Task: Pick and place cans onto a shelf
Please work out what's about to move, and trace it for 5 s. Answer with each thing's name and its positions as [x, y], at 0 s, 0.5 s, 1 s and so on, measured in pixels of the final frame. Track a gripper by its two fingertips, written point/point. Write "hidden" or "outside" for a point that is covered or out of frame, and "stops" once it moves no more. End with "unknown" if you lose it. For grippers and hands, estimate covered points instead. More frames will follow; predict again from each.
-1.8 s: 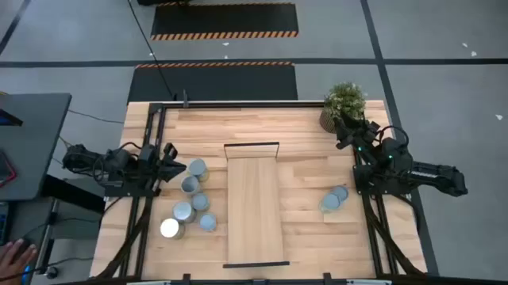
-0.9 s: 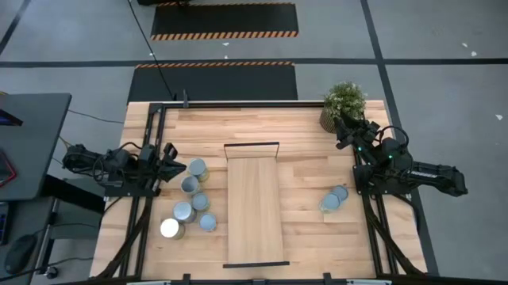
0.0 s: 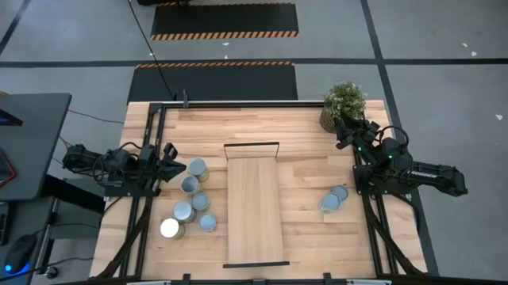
robot's left gripper: [187, 167]/[186, 168] [187, 157]/[187, 159] [189, 147]/[190, 153] [198, 152]/[202, 163] [191, 149]/[201, 160] [190, 159]/[201, 169] [192, 160]/[202, 170] [198, 141]/[210, 150] [201, 132]/[214, 141] [203, 130]/[215, 141] [202, 131]/[216, 145]
robot's right gripper: [334, 117]/[341, 112] [334, 117]/[341, 112] [332, 120]/[338, 113] [325, 138]/[328, 123] [323, 144]/[326, 127] [316, 146]/[319, 128] stops

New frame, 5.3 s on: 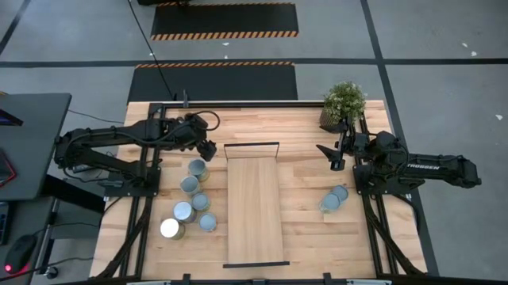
robot's left gripper: [202, 131]/[216, 144] [202, 139]/[214, 153] [195, 158]/[205, 173] [192, 156]/[204, 171] [189, 163]/[202, 177] [185, 166]/[199, 179] [186, 165]/[200, 177] [189, 164]/[203, 176] [192, 159]/[205, 172] [194, 160]/[205, 171] [200, 158]/[212, 168]

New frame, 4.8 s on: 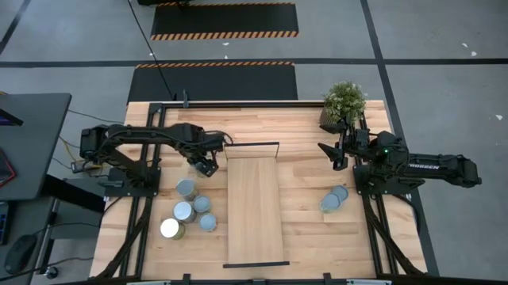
silver-topped can with pale label: [202, 168] [217, 177] [237, 182] [251, 182] [254, 181] [254, 180] [255, 179] [257, 179] [259, 181] stops
robot's left gripper: [194, 157]/[206, 168] [210, 165]/[222, 176] [236, 176]/[247, 189] [246, 173]/[254, 189] [254, 172]/[260, 189] [253, 171]/[259, 188] [253, 167]/[260, 184] [253, 167]/[262, 183] [262, 167]/[270, 184] [266, 167]/[273, 184] [272, 165]/[276, 183]

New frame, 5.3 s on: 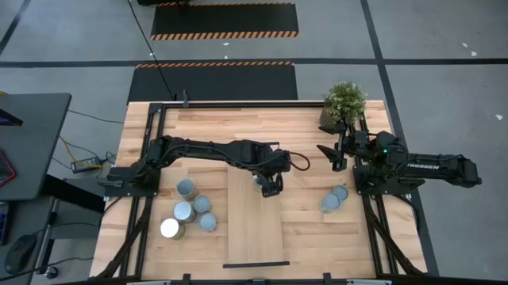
silver-topped can with pale label: [261, 182] [261, 182] [261, 182] [261, 182] [262, 181] [263, 180] [265, 172] [267, 167] stops
robot's left gripper: [272, 164]/[276, 184] [281, 158]/[284, 179] [276, 166]/[279, 187] [256, 180]/[256, 202] [247, 175]/[249, 198] [259, 171]/[255, 191] [266, 164]/[262, 183] [267, 153]/[266, 172] [242, 171]/[245, 191] [210, 170]/[218, 189] [179, 178]/[194, 190]
robot's right gripper: [316, 145]/[318, 128] [316, 145]/[318, 128] [316, 145]/[318, 128] [317, 144]/[319, 127] [315, 156]/[313, 138] [309, 155]/[308, 137] stops

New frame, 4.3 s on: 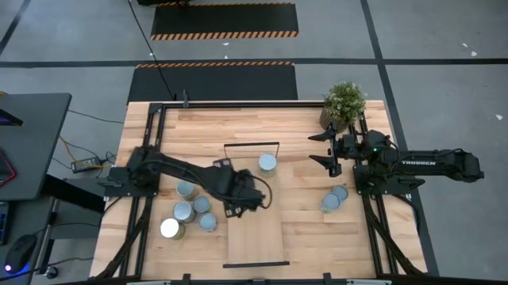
robot's left gripper: [228, 175]/[233, 194] [184, 171]/[198, 185] [179, 181]/[193, 194] [189, 178]/[203, 189] [190, 167]/[207, 174] [195, 162]/[211, 171] [197, 161]/[214, 173] [195, 160]/[211, 172] [194, 176]/[206, 191] [183, 171]/[196, 187] [181, 171]/[194, 186]

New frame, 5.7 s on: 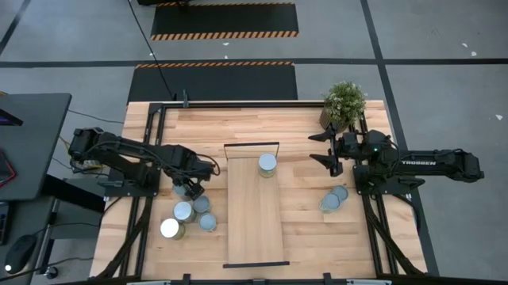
silver-topped tin can: [183, 189] [183, 188] [186, 185] [189, 183] [194, 180] [210, 177] [226, 174] [235, 173] stops
robot's left gripper: [178, 178]/[191, 193] [173, 183]/[186, 197] [172, 182]/[186, 196] [174, 183]/[186, 194] [190, 174]/[202, 185] [219, 176]/[231, 185] [225, 168]/[237, 179] [229, 168]/[239, 182] [229, 164]/[240, 178] [234, 163]/[243, 178] [238, 159]/[247, 176]

